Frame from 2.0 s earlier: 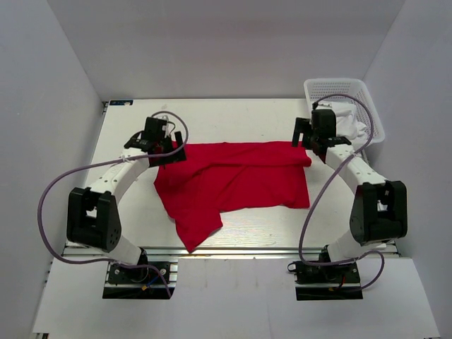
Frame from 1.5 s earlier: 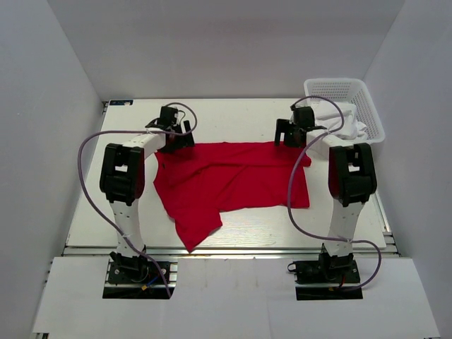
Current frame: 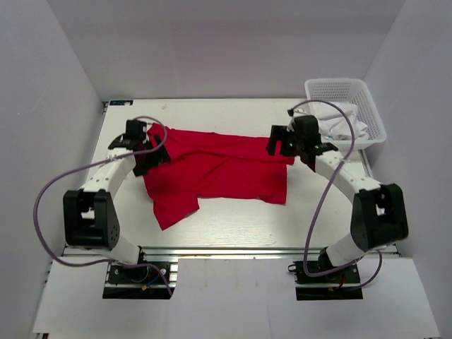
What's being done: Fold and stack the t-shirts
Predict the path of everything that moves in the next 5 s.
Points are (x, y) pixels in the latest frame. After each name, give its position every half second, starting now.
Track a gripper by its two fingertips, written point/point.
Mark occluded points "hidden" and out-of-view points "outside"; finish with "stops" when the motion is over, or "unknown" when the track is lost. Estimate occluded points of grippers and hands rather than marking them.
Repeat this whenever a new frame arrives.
red t-shirt: (207, 169) (207, 169) (207, 169) (207, 169) (207, 169) (212, 172) (220, 173) (220, 165) (221, 159) stops
robot's left gripper: (149, 172)/(168, 162) (152, 228)/(168, 217) (163, 224)/(164, 224) (164, 221)/(164, 221) (164, 222)/(164, 222) (161, 223)/(161, 223) (167, 189)/(167, 189) (172, 143)/(172, 143) (175, 129)/(175, 129) (163, 130)/(179, 122) (153, 152)/(171, 143)
robot's right gripper: (267, 148)/(287, 148) (277, 159)/(296, 164) (279, 171)/(299, 176) (277, 200)/(294, 205) (278, 201)/(279, 201) (296, 210)/(296, 210) (294, 203)/(294, 203) (292, 180)/(292, 180) (300, 167)/(300, 167) (296, 160)/(312, 164) (247, 145)/(265, 137)

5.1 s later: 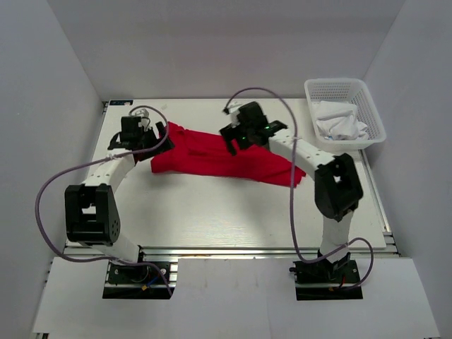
robot's left gripper: (156, 153)/(174, 146) (171, 162)/(186, 155) (169, 163)/(184, 155) (167, 163)/(182, 156) (166, 164)/(181, 156) (155, 156)/(172, 148) (171, 146)/(187, 139) (185, 121)/(199, 115) (221, 113)/(234, 110) (227, 109)/(240, 107) (208, 94)/(226, 94)
robot's right gripper: (228, 149)/(244, 139) (188, 149)/(195, 138) (189, 146)/(189, 146) (199, 135)/(199, 135) (211, 136)/(212, 136) (207, 133)/(225, 125) (257, 151)/(276, 152) (258, 172)/(276, 172) (223, 233)/(232, 220) (216, 218)/(228, 204) (240, 193)/(260, 189)

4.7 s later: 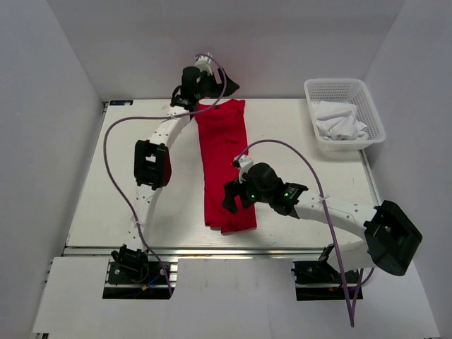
red t-shirt: (226, 165) (226, 165) (226, 165) (226, 165) (226, 165) (226, 165) (226, 165) (226, 165) (225, 155) (224, 145) (223, 141)
robot's left gripper: (224, 88)/(239, 86) (196, 157)/(214, 155) (177, 207)/(197, 203) (175, 212)/(195, 207) (184, 214)/(203, 211) (199, 218)/(213, 218) (207, 224)/(210, 224) (210, 224)/(210, 224) (215, 199)/(215, 199) (207, 164)/(207, 164) (202, 144)/(202, 144)
robot's right gripper: (222, 204)/(238, 194) (244, 199)/(263, 194) (218, 218)/(226, 205) (221, 235)/(228, 224) (222, 225)/(228, 214) (245, 223)/(261, 218) (247, 225)/(253, 223) (248, 224)/(248, 224) (244, 199)/(244, 199) (246, 161)/(246, 161) (245, 143)/(245, 143)

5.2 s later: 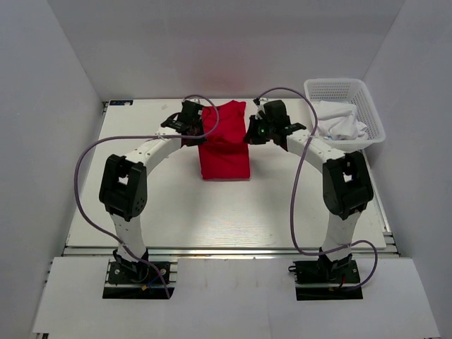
red t-shirt: (223, 141) (223, 140) (223, 140) (223, 140) (223, 140) (223, 140) (223, 140) (223, 142) (228, 158) (232, 170) (232, 170)
robot's left gripper: (200, 142)/(200, 142) (200, 139)/(206, 138) (182, 151)/(202, 147) (169, 181)/(190, 176) (175, 179)/(196, 174) (193, 180)/(210, 179) (204, 179)/(209, 179) (210, 178)/(210, 178) (210, 181)/(210, 181) (209, 178)/(209, 178) (209, 150)/(209, 150)
robot's right gripper: (245, 140)/(245, 140) (242, 138)/(242, 138) (235, 146)/(250, 144) (203, 149)/(215, 145) (204, 137)/(217, 133) (238, 144)/(254, 142) (243, 172)/(255, 171) (247, 172)/(247, 172) (256, 177)/(256, 177) (256, 168)/(256, 168) (257, 152)/(257, 152)

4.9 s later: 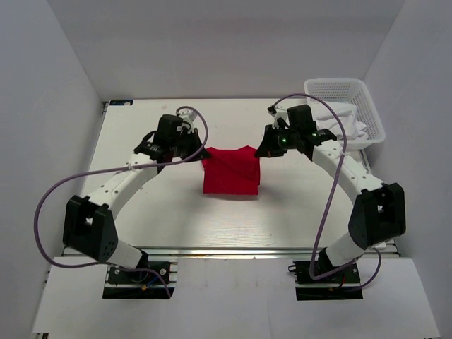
red t-shirt: (232, 171) (233, 163) (234, 160) (234, 161) (222, 155) (172, 131) (147, 119) (132, 114) (126, 114) stops
robot's left gripper: (209, 156)/(209, 156) (210, 139)/(210, 139) (202, 140)/(220, 137) (211, 151)/(223, 152) (215, 151)/(215, 151) (158, 120)/(158, 120) (126, 106)/(126, 106) (111, 106)/(111, 106) (102, 98)/(122, 101) (150, 91)/(171, 91) (202, 171)/(223, 175)
robot's right gripper: (255, 154)/(255, 154) (259, 146)/(259, 146) (257, 139)/(272, 143) (266, 141)/(283, 144) (274, 148)/(292, 152) (277, 144)/(297, 148) (277, 145)/(296, 148) (279, 141)/(298, 145) (279, 142)/(298, 145) (278, 150)/(297, 153) (281, 174)/(299, 175)

